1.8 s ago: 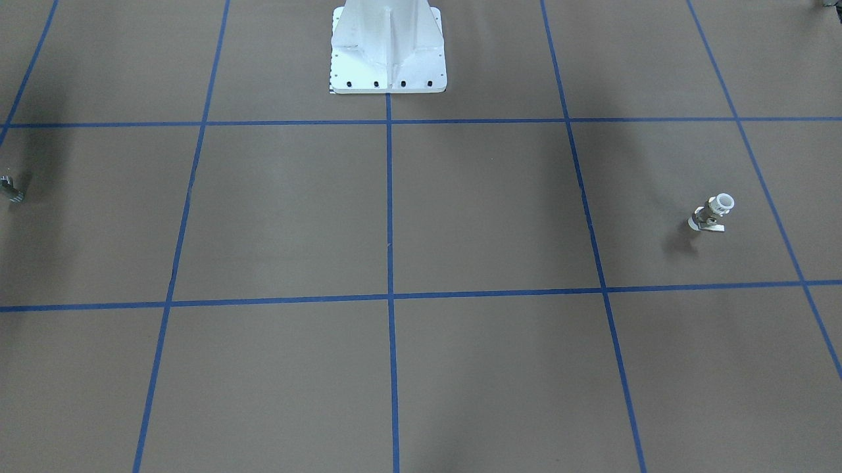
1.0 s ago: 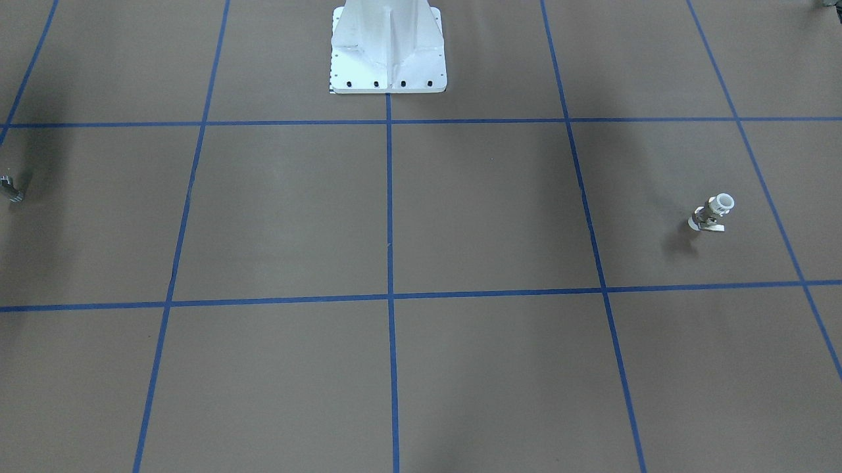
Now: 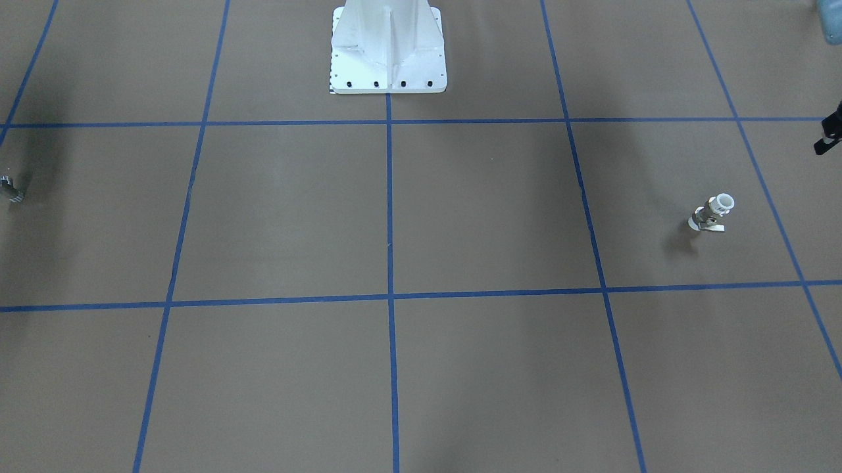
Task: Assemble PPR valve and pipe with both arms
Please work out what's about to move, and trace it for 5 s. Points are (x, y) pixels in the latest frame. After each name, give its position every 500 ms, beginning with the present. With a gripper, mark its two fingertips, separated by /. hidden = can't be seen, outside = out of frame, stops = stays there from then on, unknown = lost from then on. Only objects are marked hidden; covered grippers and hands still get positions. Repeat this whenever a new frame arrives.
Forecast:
white PPR valve: (710, 214) (710, 214) (710, 214) (710, 214) (710, 214) (707, 213) (691, 212) (566, 212) (441, 212) (388, 211) (389, 209)
robot's left gripper: outside/(821, 150) (780, 173)/(734, 172) (760, 186)/(714, 185) (753, 202)/(709, 199) (749, 207)/(707, 203) (735, 208)/(711, 207) (717, 206)/(700, 206) (597, 207)/(579, 209) (438, 204)/(419, 209) (394, 201)/(375, 206) (403, 201)/(385, 205)

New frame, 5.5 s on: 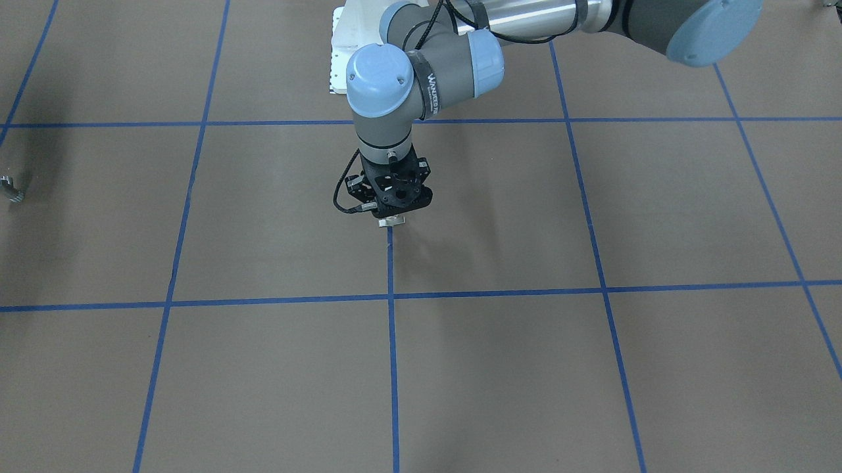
small metal pipe fitting: (11, 189) (11, 189) (11, 189) (11, 189) (11, 189) (11, 189) (11, 189) (11, 189) (11, 189) (11, 189) (59, 209)
robot's left gripper: (400, 199)/(382, 204) (399, 198)/(380, 202) (399, 192)/(373, 198) (437, 169)/(394, 175) (485, 151)/(442, 155) (491, 152)/(448, 156) (492, 151)/(448, 155) (493, 149)/(448, 153) (495, 149)/(451, 153) (496, 149)/(451, 153) (517, 144)/(471, 147)
robot's right gripper: outside outside outside outside outside (7, 164)/outside (11, 170)/outside (17, 175)/outside (16, 181)/outside (10, 183)/outside (24, 190)/(11, 191)

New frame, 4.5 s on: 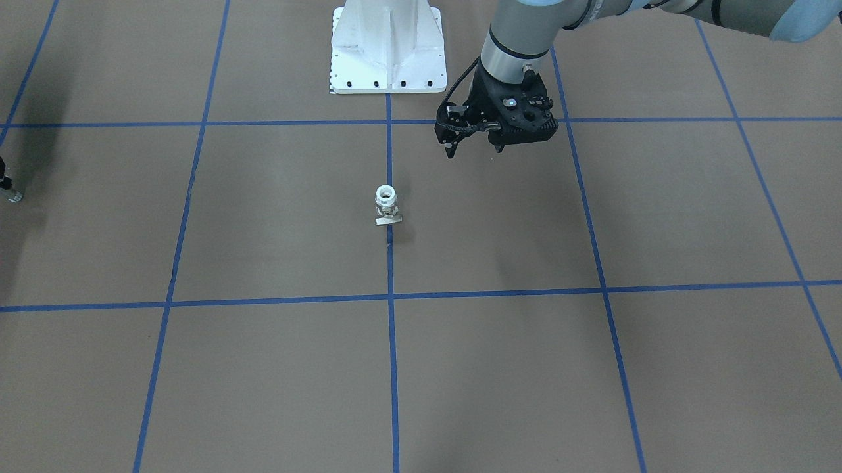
small metal pipe fitting: (11, 189) (59, 209) (112, 227) (244, 217) (315, 202) (373, 190) (380, 188) stops
robot's left gripper: (496, 149)/(451, 153) (517, 144)/(471, 147) (602, 129)/(554, 128) (671, 133)/(617, 130) (698, 134)/(644, 130) stops
robot's right gripper: (10, 183)/outside (24, 190)/(11, 191) (110, 218)/(97, 217) (289, 201)/(276, 197) (363, 189)/(350, 185) (378, 183)/(365, 179) (384, 178)/(370, 175) (390, 178)/(377, 175) stops

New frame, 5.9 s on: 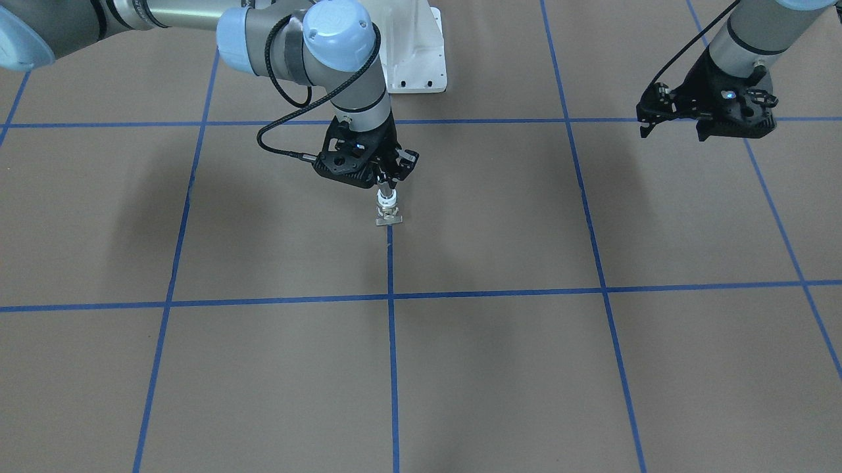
robot's left gripper: (698, 137)/(645, 133) (698, 136)/(645, 132) (698, 135)/(645, 132) (699, 135)/(646, 132) (698, 136)/(645, 132) (697, 136)/(644, 133) (697, 136)/(644, 133) (697, 136)/(644, 133) (697, 135)/(644, 132) (708, 135)/(654, 132) (767, 138)/(709, 132)
robot's right gripper: (393, 185)/(380, 181) (392, 187)/(379, 183) (396, 190)/(383, 186) (399, 191)/(386, 187) (396, 189)/(383, 186) (394, 190)/(381, 186) (406, 188)/(365, 176) (406, 186)/(361, 173) (396, 185)/(350, 172) (299, 183)/(251, 173) (138, 197)/(85, 192)

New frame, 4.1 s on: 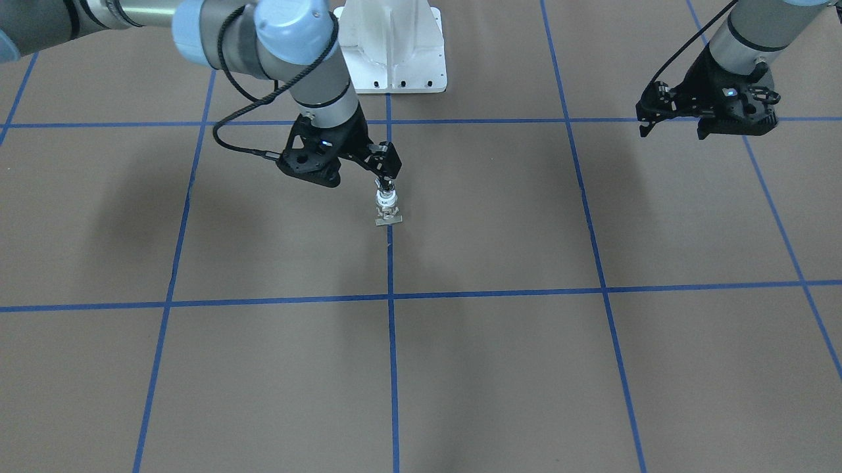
robot's left gripper: (697, 135)/(644, 132) (713, 136)/(659, 132) (778, 138)/(720, 131) outside/(802, 130) outside/(830, 134) outside/(836, 135) outside/(838, 141) stops
robot's right gripper: (387, 184)/(341, 171) (278, 185)/(230, 176) (111, 196)/(56, 193) outside outside outside outside outside outside outside outside

